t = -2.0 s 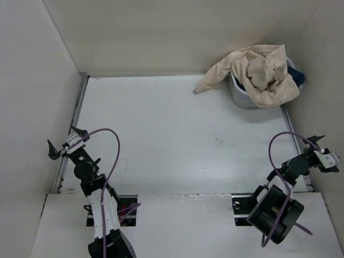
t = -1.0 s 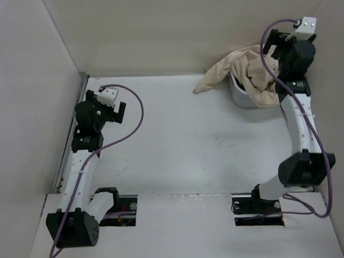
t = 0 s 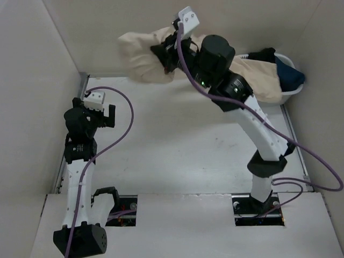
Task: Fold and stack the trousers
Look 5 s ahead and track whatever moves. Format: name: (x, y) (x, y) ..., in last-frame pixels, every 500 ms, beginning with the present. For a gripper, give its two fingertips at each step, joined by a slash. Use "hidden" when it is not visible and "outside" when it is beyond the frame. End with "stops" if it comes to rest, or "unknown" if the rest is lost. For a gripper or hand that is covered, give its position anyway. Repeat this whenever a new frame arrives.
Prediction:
beige trousers: (199, 66) (162, 141) (159, 148) (159, 148) (160, 140) (168, 131) (172, 134) (174, 136) (174, 137) (174, 136) (178, 109)
robot's left gripper: (89, 106)/(113, 110) (83, 101)/(108, 105) (101, 127)/(116, 143) (98, 138)/(111, 152) (96, 138)/(98, 139) (46, 92)/(48, 93) (49, 80)/(51, 81) (82, 86)/(93, 94) (113, 155)/(114, 168) (116, 153)/(117, 160) (76, 107)/(77, 108)
robot's right gripper: (155, 43)/(155, 43) (219, 58)/(222, 58) (218, 110)/(234, 113) (178, 133)/(192, 131) (200, 125)/(200, 125) (254, 74)/(254, 74) (267, 100)/(267, 100) (263, 98)/(263, 98) (258, 99)/(258, 99) (259, 106)/(259, 106) (269, 76)/(269, 76)

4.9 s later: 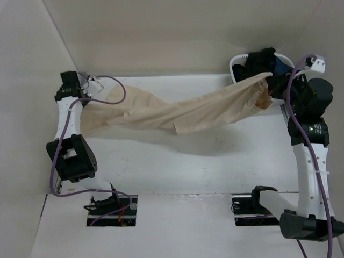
beige trousers: (178, 109) (175, 110) (182, 123) (179, 130) (180, 130) (180, 125) (183, 120) (183, 119) (185, 119) (172, 110) (163, 120)
robot's left gripper: (76, 107)/(77, 108) (59, 109)/(61, 111) (84, 105)/(93, 116) (99, 111)/(108, 128) (109, 132)/(110, 134) (91, 85)/(92, 87) (138, 49)/(142, 58) (96, 83)/(107, 100) (119, 98)/(124, 112) (97, 98)/(98, 99) (50, 82)/(52, 84)
robot's right gripper: (269, 76)/(269, 76) (274, 76)/(274, 76) (236, 78)/(252, 84) (261, 118)/(278, 128) (250, 131)/(255, 134) (251, 140)/(251, 140) (249, 146)/(249, 146) (248, 148)/(248, 148) (250, 145)/(250, 145) (268, 108)/(268, 108) (270, 109)/(270, 109)

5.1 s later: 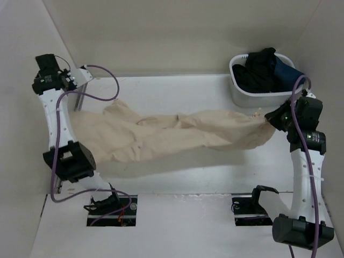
beige trousers: (163, 133) (175, 148) (175, 148) (175, 148) (175, 148) (175, 148) (177, 142) (175, 140) stops
robot's left gripper: (59, 88)/(61, 91) (86, 126)/(90, 135) (85, 150)/(89, 161) (84, 145)/(87, 153) (82, 139)/(84, 150) (101, 151)/(102, 161) (93, 130)/(95, 134) (69, 136)/(74, 146) (76, 149)/(77, 156) (76, 152)/(76, 153) (75, 148)/(75, 149)
robot's right gripper: (267, 115)/(267, 115) (262, 125)/(270, 132) (272, 132)/(286, 144) (269, 138)/(281, 150) (251, 128)/(266, 136) (245, 117)/(261, 125) (247, 118)/(262, 125) (247, 116)/(262, 123) (263, 139)/(275, 153) (259, 156)/(263, 164) (251, 163)/(256, 174)

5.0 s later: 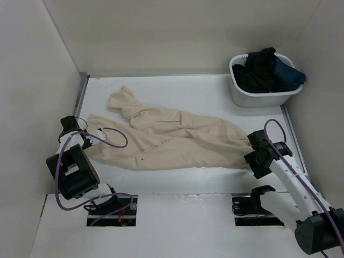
beige trousers: (174, 140) (174, 140) (174, 139) (181, 137) (191, 141) (191, 137) (192, 128) (193, 128) (192, 127) (186, 121) (189, 123)
robot's left gripper: (75, 148)/(75, 149) (72, 148)/(72, 149) (68, 147)/(69, 148) (51, 116)/(54, 121) (124, 142)/(121, 157) (129, 126)/(126, 136) (118, 109)/(116, 122) (114, 125)/(112, 133) (99, 119)/(99, 121) (93, 95)/(94, 97) (102, 100)/(106, 110)
robot's right gripper: (249, 163)/(255, 174) (251, 157)/(257, 169) (248, 160)/(248, 160) (278, 118)/(278, 118) (263, 134)/(263, 134) (268, 132)/(268, 132) (262, 128)/(262, 128) (260, 130)/(260, 130) (270, 131)/(270, 131) (272, 135)/(272, 135) (266, 134)/(266, 134)

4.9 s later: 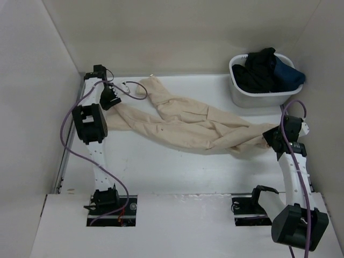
beige trousers: (189, 123) (189, 123) (189, 123) (187, 116) (184, 125) (184, 138) (184, 142) (184, 142) (184, 142) (184, 139) (186, 112)
robot's left gripper: (104, 101)/(108, 109) (113, 117)/(115, 128) (112, 126)/(112, 128) (75, 118)/(76, 119) (70, 139)/(70, 140) (66, 157)/(67, 158) (68, 155)/(69, 156) (69, 152)/(70, 153) (67, 150)/(68, 151) (68, 150)/(69, 151) (59, 113)/(61, 114)
robot's right gripper: (266, 134)/(266, 134) (265, 133)/(265, 133) (265, 133)/(265, 133) (280, 113)/(280, 113) (278, 132)/(278, 132) (268, 147)/(276, 165) (267, 148)/(277, 166) (260, 166)/(263, 178) (264, 154)/(268, 170) (267, 165)/(267, 165) (280, 84)/(280, 84)

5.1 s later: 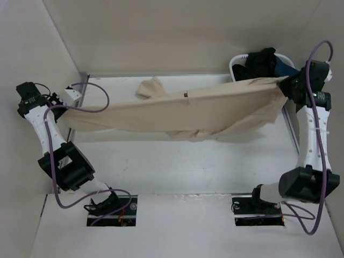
beige trousers: (186, 109) (186, 123) (189, 139) (188, 145) (187, 146) (187, 146) (187, 146) (186, 145) (182, 146) stops
robot's left gripper: (59, 113)/(61, 114) (68, 139)/(69, 140) (70, 160)/(71, 162) (52, 132)/(62, 143) (136, 84)/(141, 96) (138, 92)/(140, 100) (133, 95)/(134, 96) (105, 74)/(106, 76) (104, 92)/(110, 101) (95, 108)/(101, 119) (101, 126)/(106, 134)
robot's right gripper: (281, 84)/(281, 84) (269, 151)/(269, 151) (274, 165)/(274, 165) (291, 145)/(293, 158) (274, 106)/(283, 117) (266, 113)/(277, 125) (261, 128)/(269, 136) (267, 127)/(267, 127) (253, 119)/(253, 119) stops

